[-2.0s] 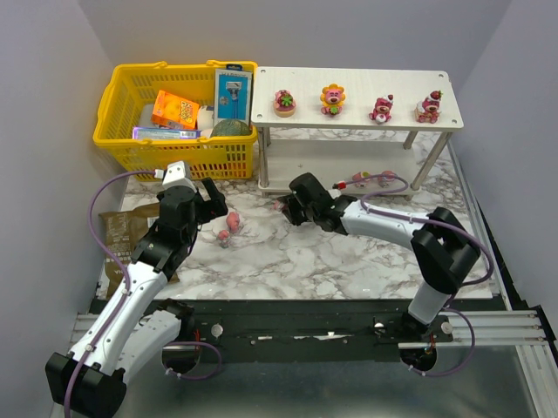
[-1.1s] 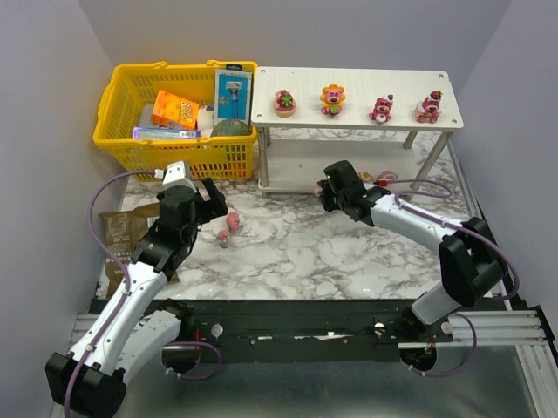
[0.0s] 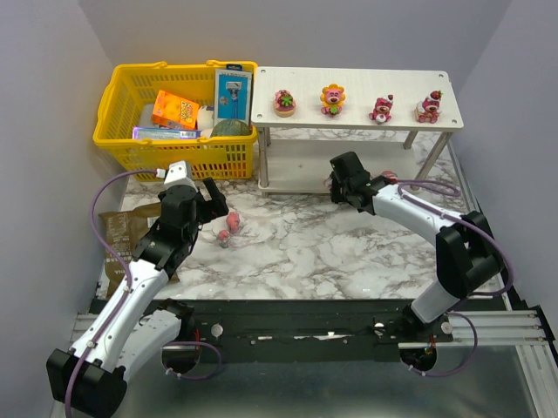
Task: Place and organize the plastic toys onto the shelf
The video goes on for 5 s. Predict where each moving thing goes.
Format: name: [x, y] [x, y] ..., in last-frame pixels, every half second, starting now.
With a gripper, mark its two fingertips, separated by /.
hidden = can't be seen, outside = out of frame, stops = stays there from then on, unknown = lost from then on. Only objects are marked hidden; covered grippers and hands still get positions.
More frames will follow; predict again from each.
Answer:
robot's right gripper: [334, 176]/[333, 188] [334, 174]/[333, 186] [333, 173]/[332, 185] [334, 171]/[333, 186] [335, 164]/[333, 186] [332, 160]/[330, 185] [322, 159]/[323, 184] [298, 173]/[305, 196] [259, 205]/[272, 225] [234, 213]/[250, 228] [230, 216]/[247, 225]

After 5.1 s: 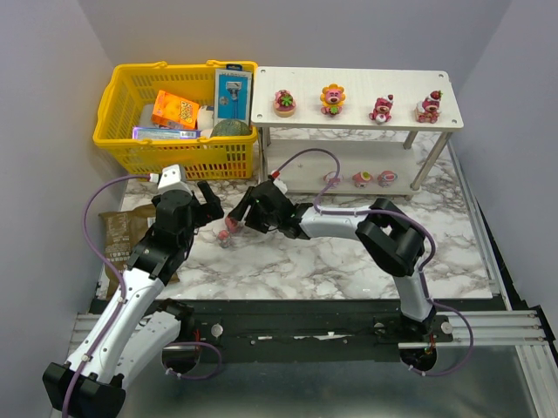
robot's right gripper: [229, 215]/[245, 223] [226, 214]/[240, 220] [225, 216]/[234, 220] [229, 218]/[231, 219] [238, 215]/[238, 215] [225, 208]/[239, 214] [217, 230]/[239, 240] [217, 233]/[238, 246] [214, 232]/[234, 244] [214, 231]/[230, 241] [214, 233]/[229, 242]

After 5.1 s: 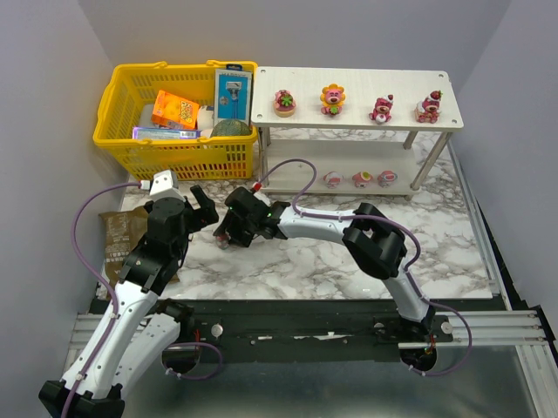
small pink and grey toy figure: [222, 240] [223, 240] [241, 233] [285, 205] [303, 189] [303, 188] [303, 180] stops
robot's right gripper: [215, 233]/[229, 242] [217, 234]/[228, 242] [236, 224]/[246, 234] [288, 195]/[293, 208] [306, 182]/[309, 196] [307, 181]/[309, 196] [307, 172]/[308, 187] stops

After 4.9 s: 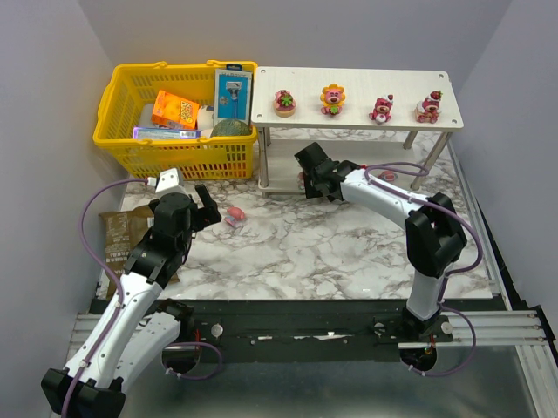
robot's left gripper: [185, 211]/[215, 202] [185, 211]/[216, 202] [185, 211]/[216, 202] [186, 211]/[216, 202] [187, 211]/[217, 202] [192, 215]/[221, 205] [215, 228]/[238, 219] [222, 228]/[235, 219] [222, 224]/[232, 215] [228, 218]/[232, 214] [231, 213]/[231, 213]
robot's right gripper: [307, 171]/[309, 186] [308, 168]/[310, 184] [309, 165]/[311, 189] [311, 153]/[311, 182] [306, 155]/[309, 184] [291, 175]/[300, 203] [268, 199]/[282, 225] [270, 207]/[285, 232] [269, 207]/[283, 232] stops

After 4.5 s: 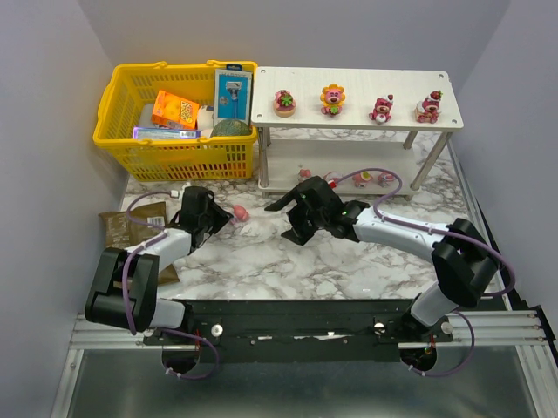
pink and lilac toy figure: [238, 214] [240, 215] [246, 220] [255, 229] [261, 226] [266, 214] [269, 214] [274, 225] [280, 242] hidden [295, 256]
robot's left gripper: [228, 218]/[232, 214] [231, 213]/[231, 213] [238, 221]/[238, 221] [248, 224]/[248, 224] [254, 225]/[254, 225] [259, 214]/[259, 214] [260, 214]/[260, 214] [250, 222]/[264, 213] [232, 226]/[253, 215] [225, 231]/[248, 220] [224, 231]/[247, 221]
robot's right gripper: [267, 208]/[281, 233] [266, 209]/[280, 233] [265, 212]/[281, 235] [262, 221]/[277, 236] [257, 222]/[270, 232] [262, 214]/[264, 221] [265, 215]/[266, 219] [269, 216]/[275, 218] [281, 250]/[294, 249] [287, 255]/[300, 252] [280, 255]/[306, 249]

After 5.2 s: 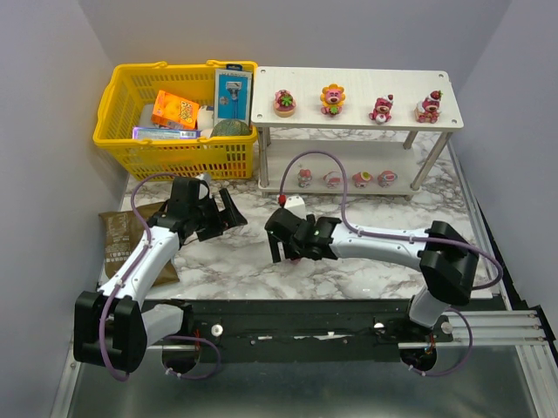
pink and lilac toy figure: [295, 256] [295, 256] [295, 256] [295, 256] [294, 256] [294, 253] [290, 228] [285, 201] [281, 192] stops
robot's left gripper: [223, 231]/[246, 220] [222, 231]/[246, 220] [222, 231]/[246, 220] [222, 231]/[245, 221] [222, 231]/[245, 221] [222, 232]/[245, 221] [216, 233]/[240, 222] [207, 231]/[232, 220] stops
robot's right gripper: [275, 252]/[303, 245] [287, 241]/[311, 234] [285, 251]/[304, 245] [287, 253]/[303, 249] [287, 252]/[300, 249] [288, 251]/[296, 250] [290, 230]/[300, 234] [286, 197]/[292, 207] [283, 184]/[287, 194] [278, 180]/[281, 190] [283, 181]/[286, 191]

